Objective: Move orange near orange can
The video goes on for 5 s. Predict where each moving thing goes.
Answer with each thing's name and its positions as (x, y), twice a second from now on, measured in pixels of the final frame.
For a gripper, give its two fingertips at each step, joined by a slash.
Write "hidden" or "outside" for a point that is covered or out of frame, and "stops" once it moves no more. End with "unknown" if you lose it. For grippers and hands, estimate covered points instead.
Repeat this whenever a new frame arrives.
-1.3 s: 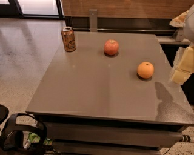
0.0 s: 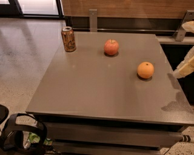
orange: (145, 70) (145, 70) (145, 70) (145, 70) (145, 70) (145, 70) (145, 70) (145, 69) (145, 69) (140, 63) (136, 58)
robot gripper: (174, 75)/(183, 26) (169, 76)/(178, 33) (164, 77)/(174, 40) (158, 78)/(168, 46) (152, 80)/(161, 51) (145, 83)/(154, 56) (138, 82)/(145, 59) (136, 78)/(143, 61) (135, 76)/(141, 63) (131, 70)/(137, 57) (127, 64)/(132, 51)

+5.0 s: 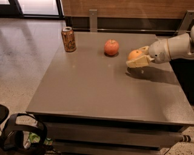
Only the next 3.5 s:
orange: (136, 58) (117, 48) (99, 46) (93, 45) (86, 46) (79, 47) (77, 48) (76, 48)
robot gripper: (127, 64)/(132, 51) (108, 54)/(114, 42) (91, 51)/(97, 41) (85, 51)/(91, 40) (78, 51)/(84, 41) (72, 52)/(77, 42) (69, 53)/(75, 43) (69, 53)/(74, 44)

